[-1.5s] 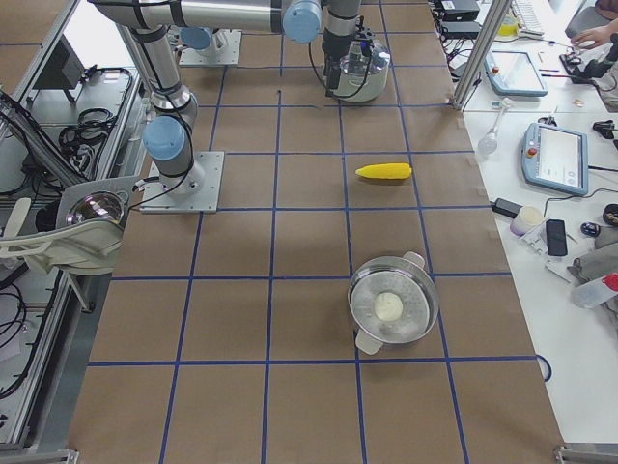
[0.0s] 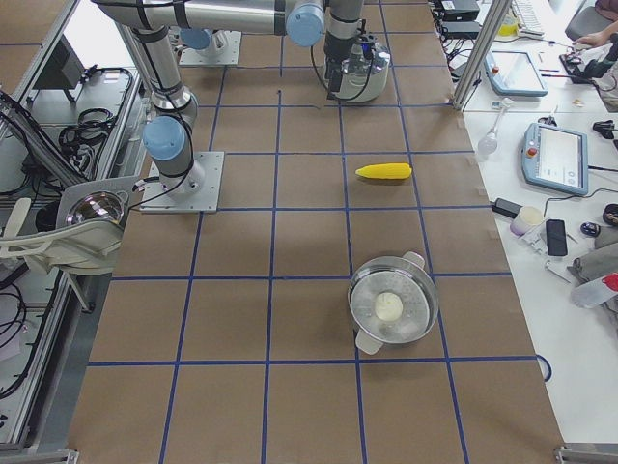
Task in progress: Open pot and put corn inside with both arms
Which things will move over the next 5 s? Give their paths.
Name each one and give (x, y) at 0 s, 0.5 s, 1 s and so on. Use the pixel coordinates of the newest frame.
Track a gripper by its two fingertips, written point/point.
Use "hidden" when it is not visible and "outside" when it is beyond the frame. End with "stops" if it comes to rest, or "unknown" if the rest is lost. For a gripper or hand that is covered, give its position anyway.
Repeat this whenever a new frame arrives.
yellow corn cob: (384, 171) (384, 171) (384, 171) (384, 171) (384, 171) (384, 171) (384, 171) (384, 171) (384, 171) (388, 167) (393, 138)
glass pot lid: (357, 53) (357, 53) (357, 53) (357, 53) (357, 53) (357, 53) (357, 53) (357, 53) (357, 53) (362, 49) (368, 34)
right gripper: (331, 98)/(332, 88) (332, 100)/(333, 90) (334, 102)/(335, 92) (343, 106)/(344, 96) (359, 112)/(359, 102) (376, 138)/(375, 127) (389, 162)/(388, 151) (393, 176)/(392, 165) (391, 179)/(390, 168) (394, 175)/(393, 164) (399, 145)/(398, 135)
left gripper: outside outside outside outside outside outside (362, 35)/(361, 28) (363, 48)/(363, 40) (362, 49)/(362, 42) (366, 43)/(365, 37) (371, 28)/(370, 22)

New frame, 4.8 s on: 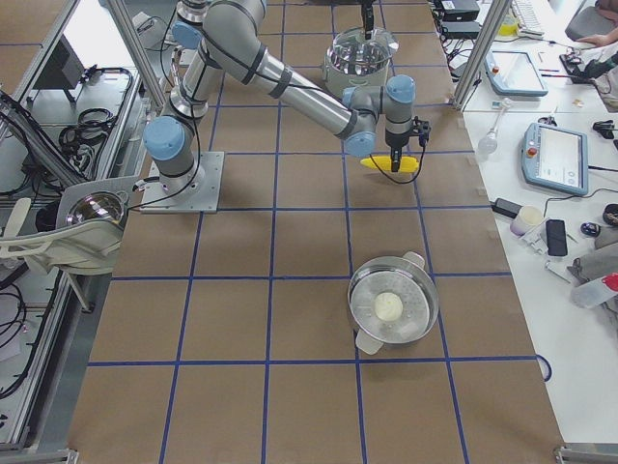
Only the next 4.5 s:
yellow corn cob: (390, 163) (396, 102) (378, 54) (369, 51) (363, 59) (357, 66) stops
glass pot lid: (365, 45) (371, 18) hidden hidden hidden (339, 32) hidden hidden hidden (339, 32)
right gripper: (396, 171)/(395, 160) (403, 108)/(402, 99) (385, 60)/(384, 51) (378, 53)/(377, 44) (374, 55)/(373, 46) (371, 59)/(370, 50) (370, 81)/(370, 71) (370, 103)/(370, 93) (353, 98)/(354, 88) (334, 89)/(335, 80)
left gripper: (369, 39)/(368, 33) (375, 12)/(374, 6) outside outside outside outside outside outside outside outside

